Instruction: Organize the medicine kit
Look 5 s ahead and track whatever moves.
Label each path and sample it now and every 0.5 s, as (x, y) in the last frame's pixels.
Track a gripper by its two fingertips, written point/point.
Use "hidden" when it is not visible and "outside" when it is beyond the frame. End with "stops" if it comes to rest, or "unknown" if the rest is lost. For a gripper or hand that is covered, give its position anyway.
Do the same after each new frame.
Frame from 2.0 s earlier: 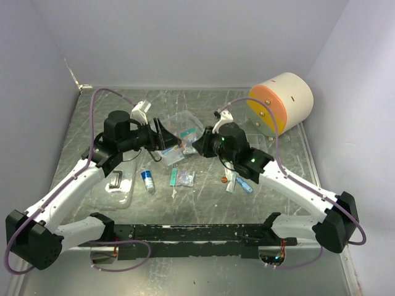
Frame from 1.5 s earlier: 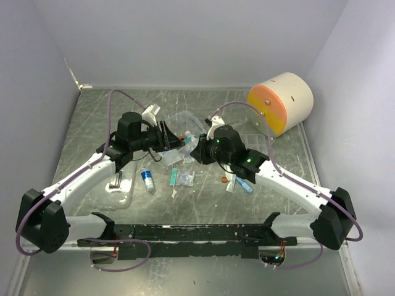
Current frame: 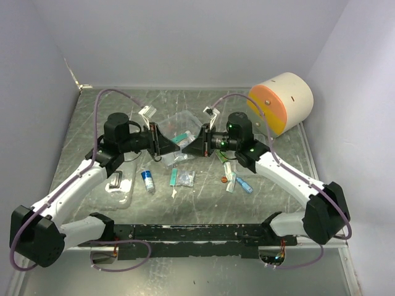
clear bag with teal header: (184, 143) (176, 144) (168, 144) (169, 147) (170, 151) stops
robot's left gripper: (177, 146)/(178, 147) (129, 139)/(143, 137) (113, 139)/(128, 136) (112, 139)/(127, 136) (111, 139)/(126, 136) (112, 140)/(127, 136) (112, 140)/(127, 137) (118, 143)/(132, 139) (124, 144)/(138, 141) stops
robot's right gripper: (183, 150)/(184, 149) (176, 132)/(177, 132) (171, 147)/(172, 146) (171, 151)/(172, 150) (171, 155)/(176, 153) (171, 146)/(180, 143) (190, 142)/(199, 138) (198, 171)/(208, 169) (186, 164)/(194, 163) (187, 174)/(193, 174) (187, 177)/(194, 176)

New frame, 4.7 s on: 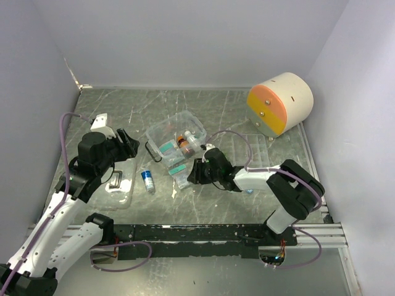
clear bag with teal header: (181, 176) (180, 177) (180, 177) (180, 177) (183, 177) (190, 175) (192, 161) (176, 136) (167, 130) (170, 141) (170, 148)
robot's left gripper: (125, 144)/(138, 142) (126, 144)/(139, 142) (126, 144)/(139, 142) (127, 144)/(140, 142) (126, 144)/(139, 142) (127, 140)/(140, 139) (130, 139)/(141, 138) (118, 137)/(136, 135) (116, 138)/(136, 136) stops
robot's right gripper: (188, 179)/(193, 178) (185, 172)/(193, 172) (184, 176)/(191, 176) (184, 177)/(186, 177) (188, 178)/(189, 178) (196, 175)/(197, 175) (199, 161)/(199, 161) (179, 135)/(180, 135) (171, 127)/(172, 127) (174, 140)/(175, 140) (173, 149)/(173, 148)

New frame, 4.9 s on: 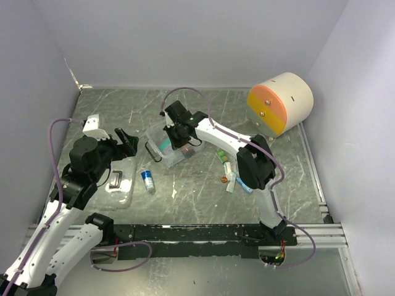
blue and white bandage roll: (148, 181) (148, 181) (148, 181) (148, 181) (148, 181) (148, 181) (148, 181) (148, 181) (144, 174) (139, 153) (152, 125)
robot's left gripper: (116, 140)/(136, 137) (116, 140)/(136, 137) (116, 140)/(136, 137) (116, 140)/(136, 137) (120, 148)/(137, 144) (132, 173)/(146, 167) (140, 183)/(150, 178) (143, 181)/(152, 177) (144, 178)/(148, 177) (134, 155)/(139, 153) (157, 120)/(161, 122)
robot's right gripper: (173, 149)/(174, 148) (172, 150)/(173, 150) (174, 152)/(177, 151) (171, 150)/(178, 146) (183, 139)/(192, 137) (203, 157)/(211, 157) (201, 162)/(209, 163) (198, 163)/(205, 163) (197, 163)/(204, 163) (201, 162)/(208, 162) (205, 162)/(212, 163)

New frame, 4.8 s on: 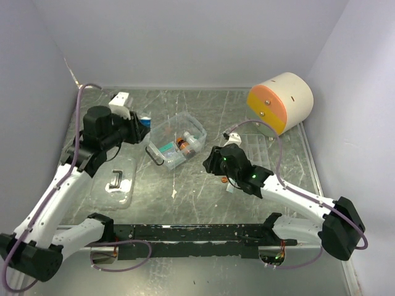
blue and white bandage roll: (144, 128) (168, 119) (177, 120) (176, 127) hidden hidden hidden hidden hidden hidden (175, 134)
robot's left gripper: (144, 128)/(149, 129) (174, 114)/(177, 118) (174, 117)/(177, 121) (177, 121)/(179, 126) (176, 125)/(179, 130) (177, 126)/(180, 132) (177, 126)/(181, 134) (178, 127)/(179, 129) (179, 129)/(180, 130) (179, 130)/(180, 132) (172, 106)/(179, 112)
robot's right gripper: (204, 162)/(211, 163) (208, 162)/(215, 162) (209, 163)/(217, 164) (210, 164)/(217, 165) (209, 165)/(216, 165) (209, 165)/(216, 166) (207, 167)/(215, 167) (208, 166)/(215, 166) (209, 165)/(217, 166) (211, 165)/(218, 166) (219, 163)/(227, 164)

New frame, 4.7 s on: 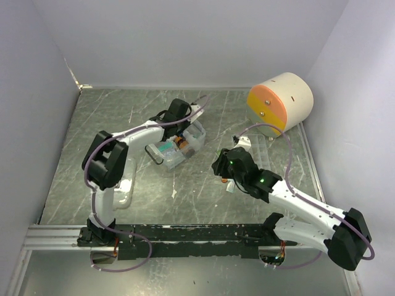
small green box: (223, 157) (223, 157) (223, 157) (223, 157) (223, 157) (224, 157) (224, 156) (233, 149) (244, 143) (242, 150) (240, 153)
robot's left gripper: (178, 125)/(180, 127) (153, 100)/(167, 107) (129, 123)/(152, 126) (133, 123)/(153, 127) stops
robot's right gripper: (213, 164)/(221, 165) (227, 161)/(235, 162) (230, 159)/(241, 160) (225, 161)/(234, 161) (219, 152)/(231, 151) (216, 156)/(227, 154) (219, 156)/(227, 154) (222, 143)/(229, 142) (243, 139)/(251, 141) (237, 149)/(245, 150) (236, 149)/(244, 150)

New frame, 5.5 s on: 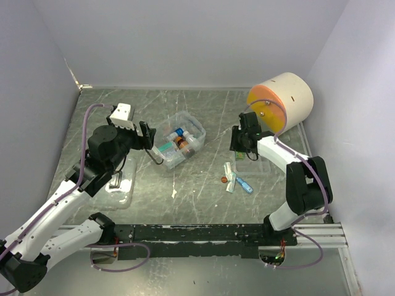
white and teal plaster strip: (231, 183) (231, 183) (232, 183) (233, 183) (233, 182) (237, 172) (249, 161) (253, 159) (252, 167) stops
robot's left gripper: (134, 124)/(154, 128) (133, 124)/(153, 128) (134, 124)/(154, 128) (134, 124)/(153, 128) (134, 124)/(154, 129) (134, 124)/(154, 129) (134, 124)/(153, 128) (128, 123)/(148, 126) (119, 124)/(140, 123) stops
robot's right gripper: (231, 148)/(238, 149) (224, 167)/(232, 167) (228, 182)/(237, 184) (231, 184)/(237, 185) (231, 182)/(235, 183) (234, 177)/(236, 178) (249, 155)/(251, 156) (255, 155)/(257, 157) (251, 166)/(252, 168) (253, 167)/(254, 169) (251, 163)/(253, 168)

